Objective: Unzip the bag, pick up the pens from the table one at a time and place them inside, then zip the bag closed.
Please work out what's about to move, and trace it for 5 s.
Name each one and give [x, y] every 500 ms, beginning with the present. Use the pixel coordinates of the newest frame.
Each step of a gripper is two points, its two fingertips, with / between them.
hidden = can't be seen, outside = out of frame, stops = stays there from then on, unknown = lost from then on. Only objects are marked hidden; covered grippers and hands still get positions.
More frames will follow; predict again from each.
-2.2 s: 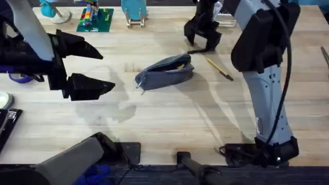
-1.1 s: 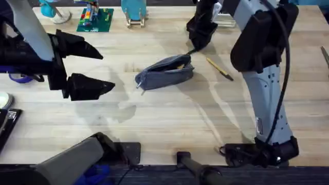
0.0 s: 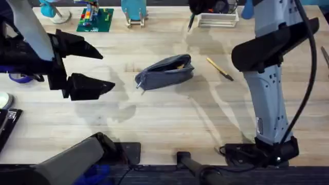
black and green pen: [193, 15] [176, 17] [189, 6] [205, 14] [207, 23] [198, 34] [190, 44] [182, 53] [177, 61] [175, 66] [174, 71]
robot's right gripper: [195, 11]/[195, 11] [176, 13]/[176, 13] outside outside [214, 19]/[214, 19] [215, 44]/[215, 44] [187, 42]/[187, 42] [178, 51]/[178, 51] [172, 62]/[172, 62] [168, 69]/[168, 69] [175, 78]/[161, 62]

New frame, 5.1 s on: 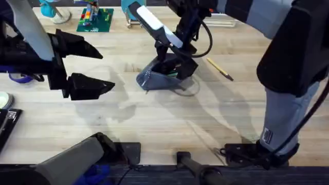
robot's right gripper: [175, 78]/[161, 62] [175, 72]/[163, 54] [174, 53]/[176, 31] [195, 19]/outside [215, 16]/outside [223, 40]/[242, 28] [215, 57]/[233, 48] [213, 62]/[230, 54] [210, 68]/[226, 61] [210, 68]/[226, 61] [216, 66]/[217, 65]

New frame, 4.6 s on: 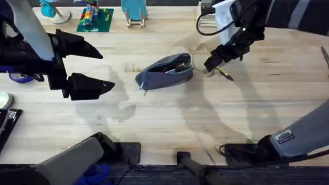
yellow pen with black grip: [220, 69] [218, 70] [219, 60] [218, 48] [202, 36] [187, 43] [177, 53] [175, 63] [172, 67] [174, 71] [175, 73]
robot's right gripper: [210, 69]/[225, 61] [216, 65]/[216, 65] [219, 59]/[219, 59] [218, 42]/[218, 42] [199, 27]/[199, 27] [174, 39]/[174, 39] [172, 54]/[172, 54] [171, 63]/[171, 63] [168, 68]/[168, 68] [170, 76]/[164, 65] [173, 81]/[162, 61]

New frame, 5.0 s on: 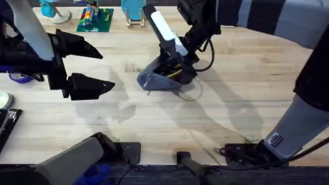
robot's left gripper: [103, 57]/[114, 81] [103, 57]/[114, 81] [103, 57]/[114, 81] [101, 55]/[113, 79] [98, 48]/[111, 73] [104, 47]/[112, 75] [110, 49]/[114, 75] [118, 57]/[124, 80] [124, 63]/[131, 86] [128, 64]/[134, 86] [129, 65]/[135, 87]
robot's right gripper: [173, 81]/[162, 61] [169, 75]/[163, 54] [162, 55]/[164, 33] [159, 47]/[171, 32] [158, 46]/[173, 34] [158, 46]/[172, 34] [157, 45]/[172, 33] [157, 45]/[172, 33] [156, 44]/[173, 34] [152, 38]/[175, 39] [141, 48]/[171, 47]

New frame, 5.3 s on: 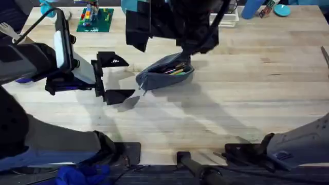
robot's right gripper: [146, 47]/[182, 52] [150, 65]/[188, 70] [152, 71]/[186, 74] [143, 80]/[172, 84] [133, 80]/[159, 86] [129, 74]/[154, 80] [133, 74]/[153, 80] [140, 77]/[147, 79] [146, 79]/[146, 79] stops

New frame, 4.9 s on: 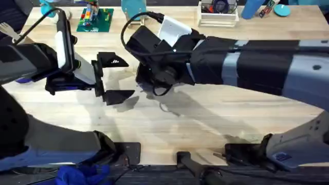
robot's left gripper: [129, 66]/[134, 89] [129, 66]/[134, 89] [128, 66]/[134, 88] [128, 66]/[134, 88] [128, 65]/[134, 88] [136, 60]/[141, 83] [146, 57]/[150, 79] [151, 62]/[154, 79] [152, 71]/[152, 71] stops
robot's right gripper: [146, 80]/[146, 80] [146, 75]/[146, 75] [148, 68]/[148, 68] [149, 67]/[149, 67] [148, 62]/[148, 62] [148, 62]/[148, 62] [148, 62]/[148, 62] [148, 62]/[148, 62] [148, 61]/[148, 61] [153, 64]/[153, 64] [161, 65]/[161, 65]

